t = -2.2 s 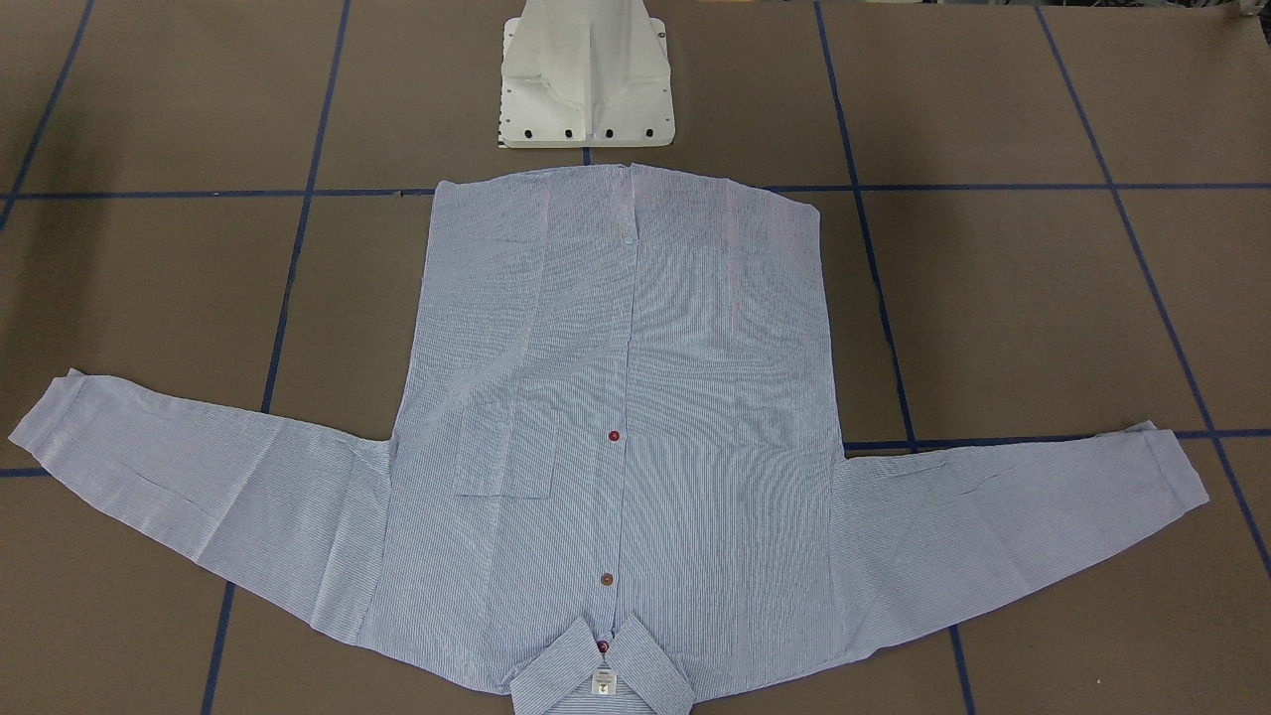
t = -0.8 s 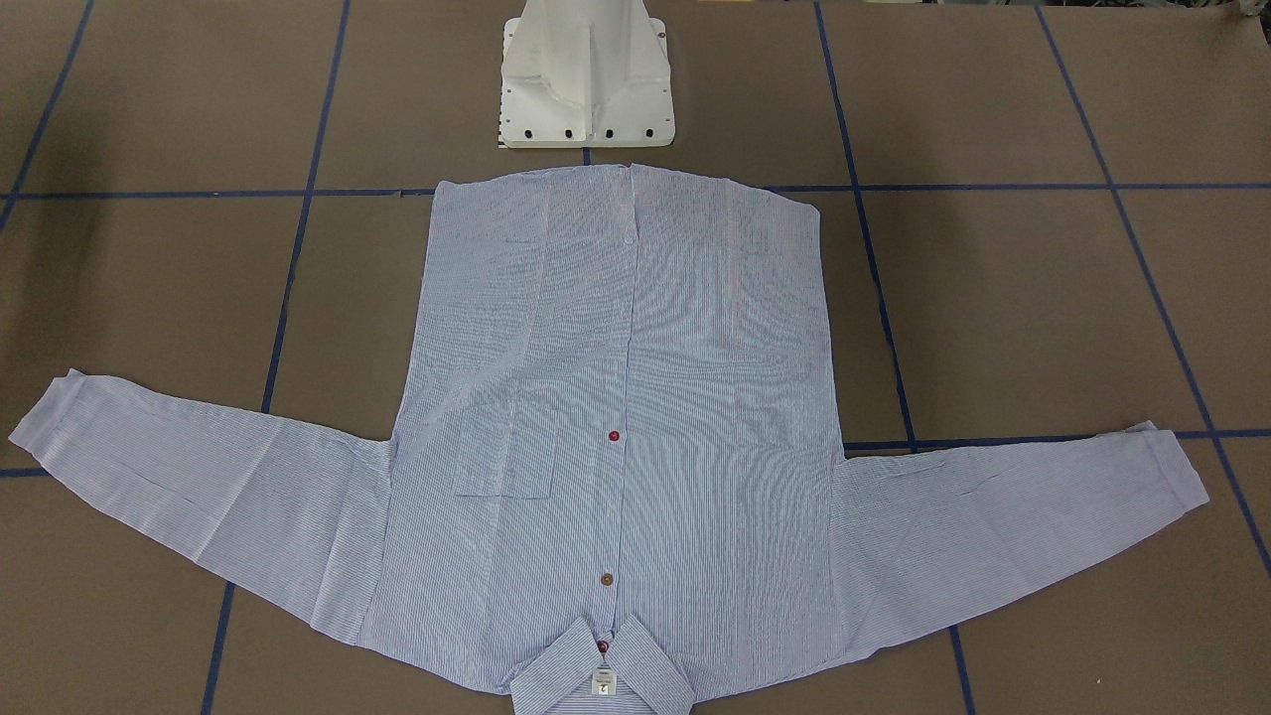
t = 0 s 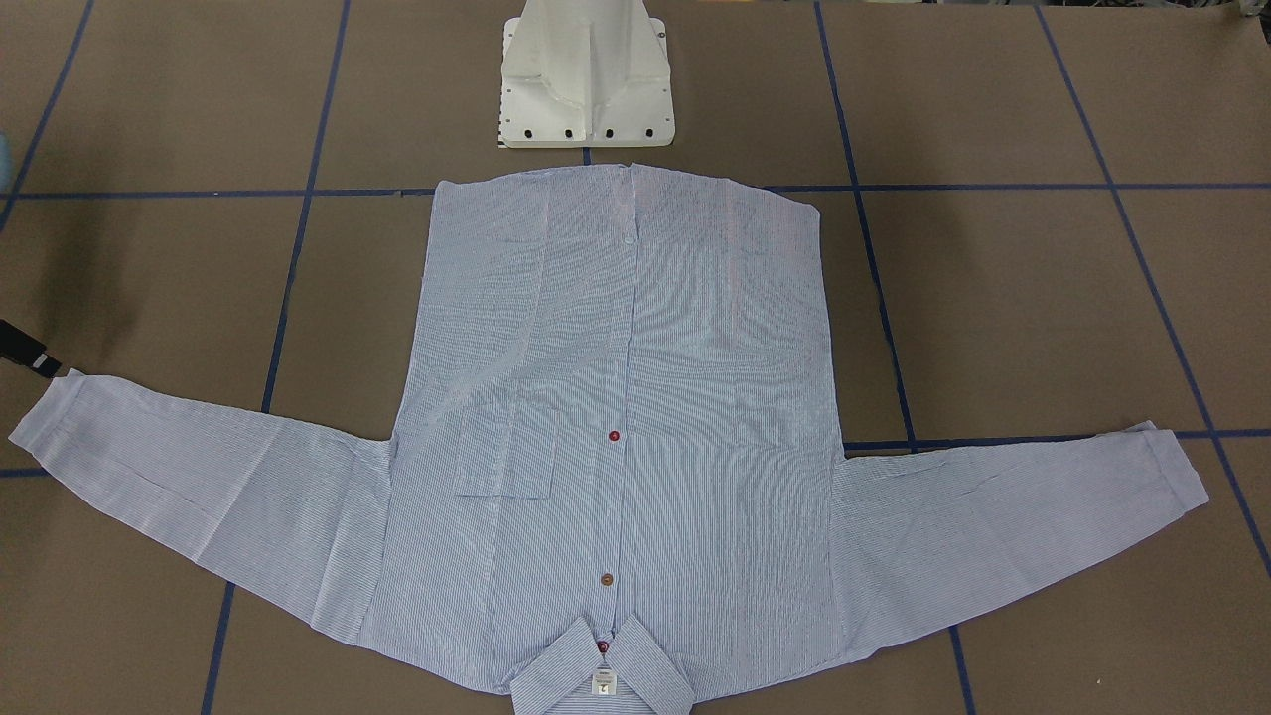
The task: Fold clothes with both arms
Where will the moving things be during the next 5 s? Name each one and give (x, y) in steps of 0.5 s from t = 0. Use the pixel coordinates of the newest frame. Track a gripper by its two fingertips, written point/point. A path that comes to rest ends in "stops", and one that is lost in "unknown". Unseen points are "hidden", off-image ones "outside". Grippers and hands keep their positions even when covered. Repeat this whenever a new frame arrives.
light blue striped shirt: (616, 453) (616, 453) (616, 453) (616, 453) (616, 453) (616, 453) (621, 455) (641, 454) (658, 453) (666, 452) (674, 451)
robot's right gripper: (53, 371)/(6, 355) (69, 382)/(29, 364) (83, 385)/(44, 366) (88, 386)/(53, 370) (84, 390)/(62, 379) (78, 386)/(77, 386) (128, 413)/(128, 413) (322, 441)/(321, 441) (508, 443)/(507, 443) (604, 447)/(603, 447) (655, 435)/(654, 435)

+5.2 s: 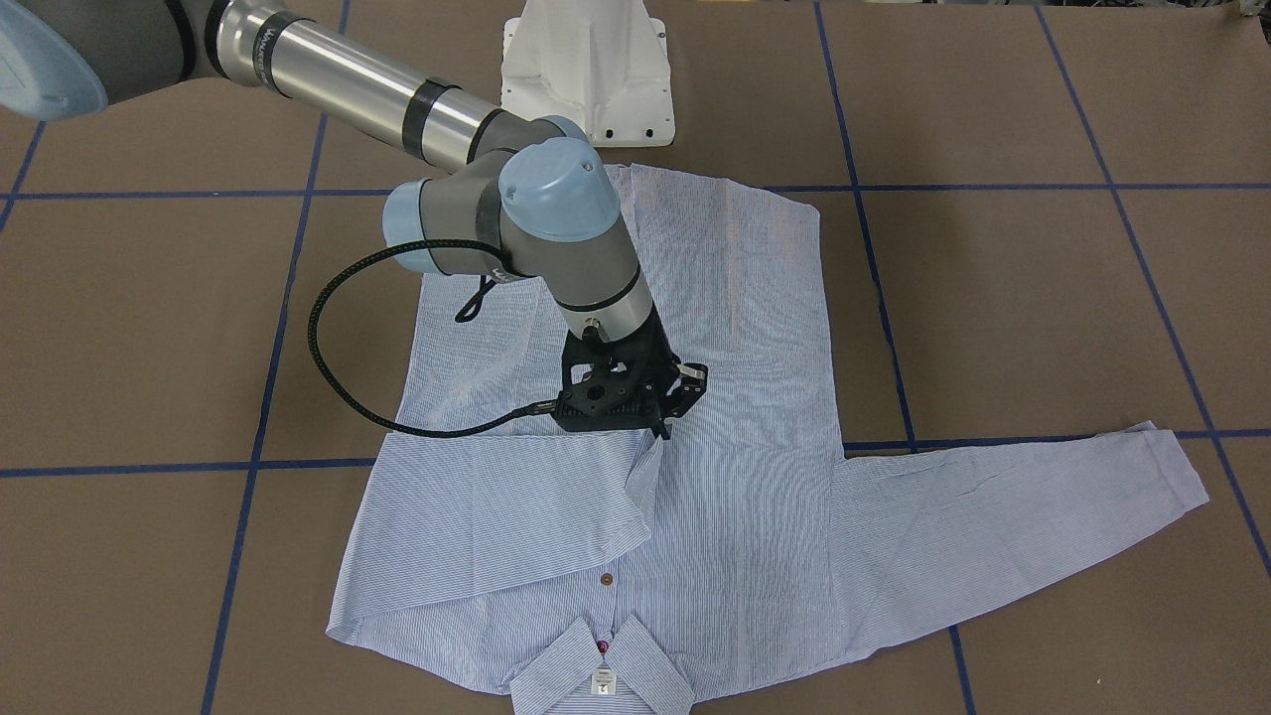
robot's left gripper: outside outside outside outside outside outside/(1264, 284) outside/(1200, 386) (1190, 420)/(1134, 413) (1156, 416)/(1114, 413) (1158, 419)/(1116, 417) (1181, 434)/(1142, 440)
robot's right gripper: (666, 436)/(664, 436) (685, 442)/(684, 442) (705, 438)/(704, 439) (717, 439)/(716, 439) (731, 438)/(720, 439) (779, 433)/(702, 437) (703, 453)/(622, 443) (525, 459)/(449, 443) (457, 449)/(381, 436) (454, 444)/(378, 432) (431, 440)/(355, 427)

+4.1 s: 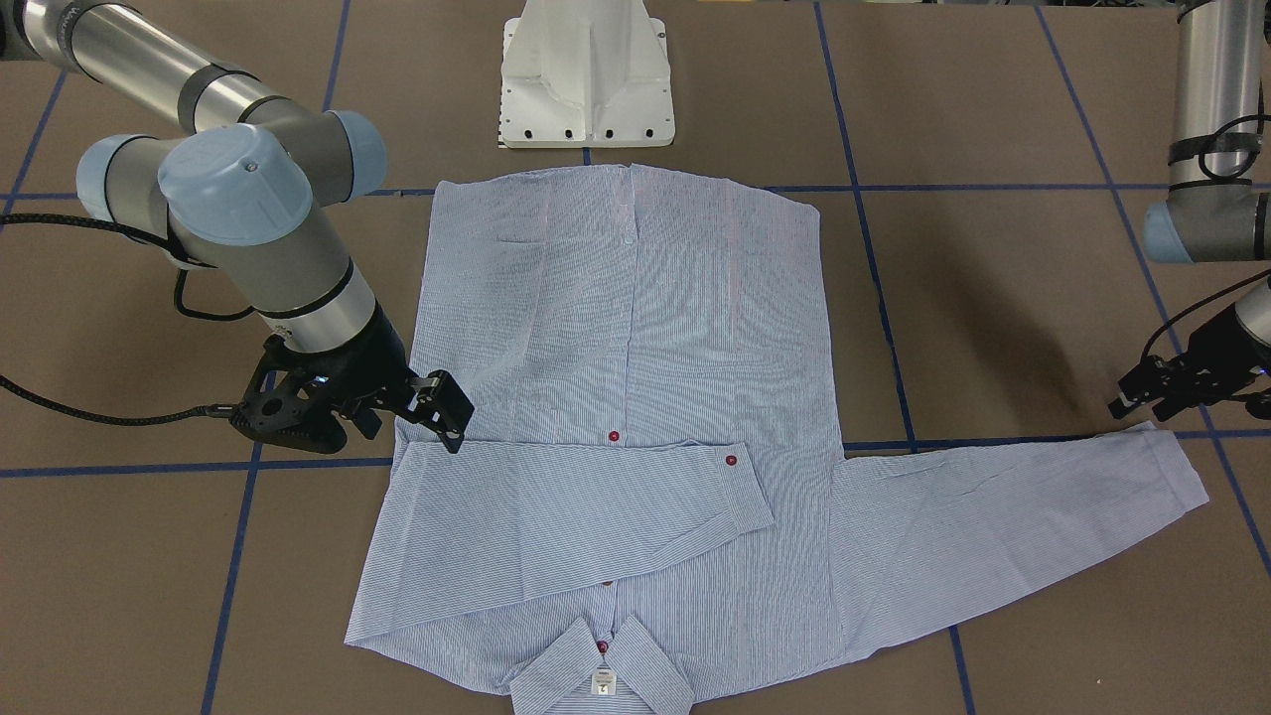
light blue striped shirt: (681, 449) (681, 449) (681, 449) (681, 449) (681, 449) (681, 449) (677, 448) (652, 444) (627, 440) (610, 437) (610, 437)
robot's left gripper: (1155, 416)/(1114, 413) (1159, 420)/(1119, 419) (1183, 436)/(1144, 442) (1185, 438)/(1149, 446) (1178, 439)/(1148, 446) (1168, 441)/(1154, 445) (1127, 458)/(1127, 458) (983, 458)/(982, 458) (653, 388)/(652, 388) (548, 381)/(546, 381) (535, 380)/(498, 374)
robot's right gripper: (456, 448)/(379, 435) (454, 444)/(378, 431) (422, 438)/(346, 425) (398, 434)/(323, 421) (395, 433)/(319, 418) (393, 432)/(317, 417) (333, 428)/(258, 411) (213, 440)/(135, 423) (107, 428)/(28, 408) (87, 416)/(8, 396) (88, 412)/(9, 391)

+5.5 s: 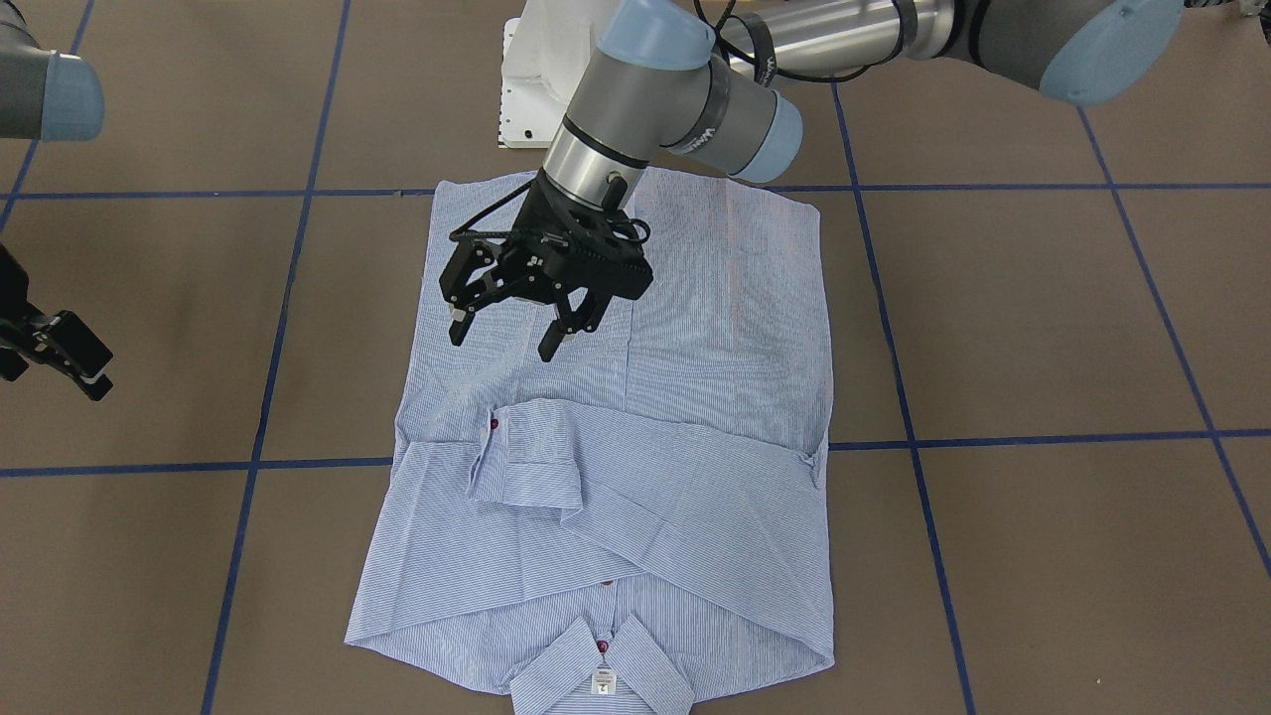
robot's left gripper: (544, 320)/(462, 297) (638, 261)/(560, 230) (778, 308)/(702, 276) (825, 312)/(764, 288) (826, 308)/(765, 285) (826, 306)/(764, 283) (826, 306)/(764, 283) (825, 306)/(763, 283) (824, 306)/(762, 283) (819, 307)/(755, 289) (805, 246)/(740, 235)
robot's right gripper: (135, 370)/(61, 353) (336, 290)/(280, 269) (447, 204)/(403, 185) (456, 198)/(420, 176) (455, 201)/(424, 181) (457, 200)/(428, 181) (474, 197)/(445, 178) (469, 201)/(441, 182) (457, 199)/(450, 195) (441, 189)/(441, 189) (418, 185)/(418, 185)

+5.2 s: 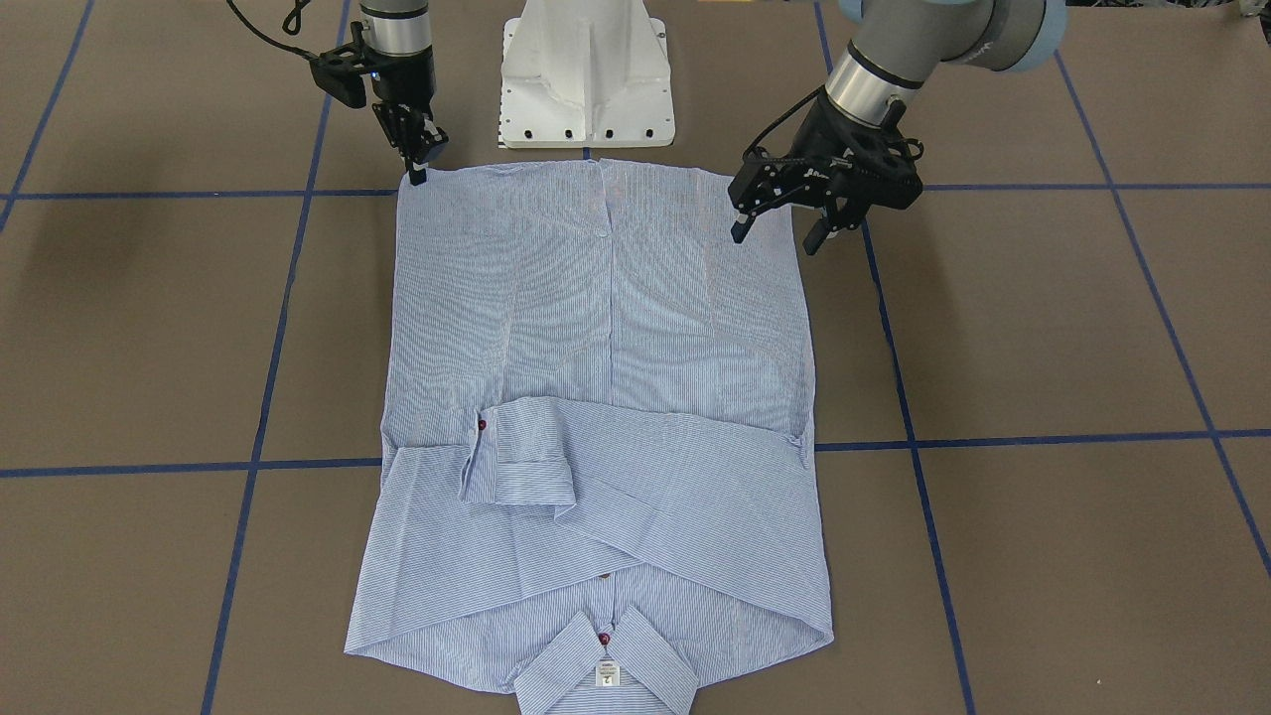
light blue striped shirt: (596, 435) (591, 433) (587, 431) (586, 431) (586, 431) (586, 431) (585, 430) (577, 415) stops
robot's left gripper: (805, 219)/(743, 211) (794, 190)/(743, 194) (788, 182)/(743, 189) (778, 177)/(738, 185) (774, 184)/(736, 192) (764, 190)/(742, 195) (755, 192)/(749, 193) (735, 160)/(734, 160) (719, 121)/(718, 121) (739, 160)/(738, 160) (758, 236)/(757, 236)
robot's right gripper: (414, 186)/(413, 185) (402, 189)/(401, 188) (395, 185)/(395, 185) (395, 185)/(394, 184) (395, 185)/(394, 185) (394, 186)/(394, 185) (395, 185)/(394, 184) (379, 174)/(379, 174) (368, 160)/(367, 159) (374, 187)/(373, 186) (346, 228)/(345, 227)

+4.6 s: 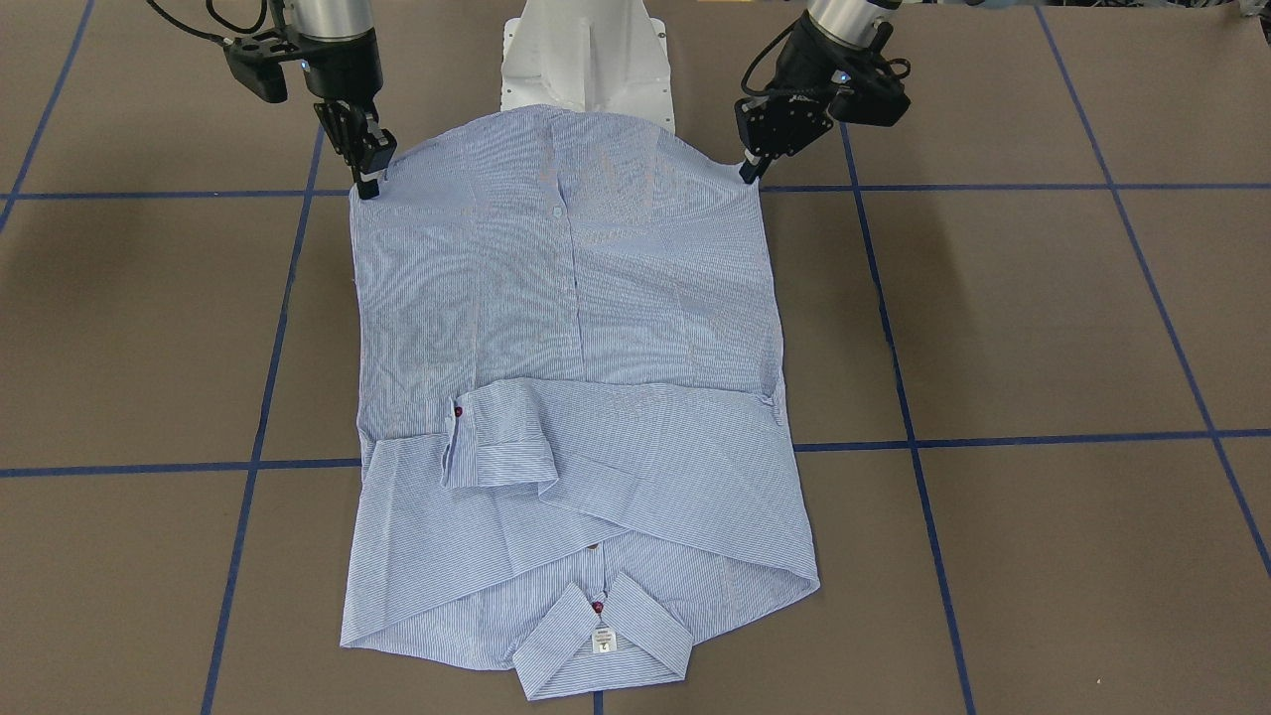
light blue striped shirt: (572, 403) (571, 409) (570, 416) (571, 435) (574, 468) (576, 496) (577, 505) stops
robot's left gripper: (748, 183)/(747, 183) (762, 242)/(761, 242) (774, 211)/(774, 211) (800, 203)/(799, 203) (812, 280)/(811, 280) (808, 400)/(807, 400) (809, 468)/(808, 468) (814, 509)/(813, 509) (826, 552)/(824, 553) (906, 571)/(858, 594) (927, 516)/(867, 533)
robot's right gripper: (369, 201)/(368, 200) (339, 233)/(338, 232) (316, 248)/(315, 248) (302, 263)/(302, 262) (295, 336)/(295, 335) (300, 401)/(300, 400) (318, 491)/(318, 490) (332, 536)/(332, 535) (334, 589)/(333, 587) (303, 657)/(282, 604) (330, 556)/(300, 502)

